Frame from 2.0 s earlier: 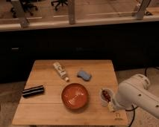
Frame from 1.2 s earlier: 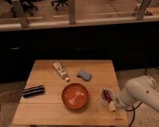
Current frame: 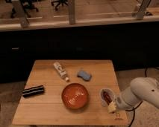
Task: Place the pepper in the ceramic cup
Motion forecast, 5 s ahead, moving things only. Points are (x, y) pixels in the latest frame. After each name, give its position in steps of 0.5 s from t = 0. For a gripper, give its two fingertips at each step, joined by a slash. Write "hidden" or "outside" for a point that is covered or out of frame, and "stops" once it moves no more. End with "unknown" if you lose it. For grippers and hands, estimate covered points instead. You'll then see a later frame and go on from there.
robot's right gripper: (111, 113)/(110, 113) (110, 114)/(109, 114) (109, 115)/(108, 115) (110, 114)/(109, 114) (112, 114)/(111, 114) (111, 113)/(110, 113) (108, 113)/(107, 113) (109, 113)/(108, 112) (109, 112)/(108, 112) (109, 112)/(108, 112) (107, 112)/(106, 112)

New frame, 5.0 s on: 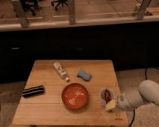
robot's right gripper: (107, 112)/(106, 112) (108, 112)/(107, 112) (108, 112)/(107, 112) (107, 111)/(106, 110) (106, 109)/(106, 109) (106, 110)/(105, 110) (106, 112)/(105, 111) (106, 112)/(105, 111) (105, 112)/(104, 111) (105, 111)/(105, 110) (106, 111)/(106, 110)

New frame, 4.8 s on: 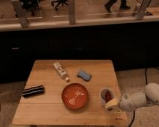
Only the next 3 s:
dark red pepper: (109, 99) (109, 99) (108, 98) (106, 97) stops
robot's right gripper: (106, 111)/(106, 110) (106, 111)/(105, 110) (105, 110)/(105, 109) (104, 110)/(102, 106) (108, 113)/(99, 101) (106, 112)/(97, 99) (104, 111)/(95, 99)

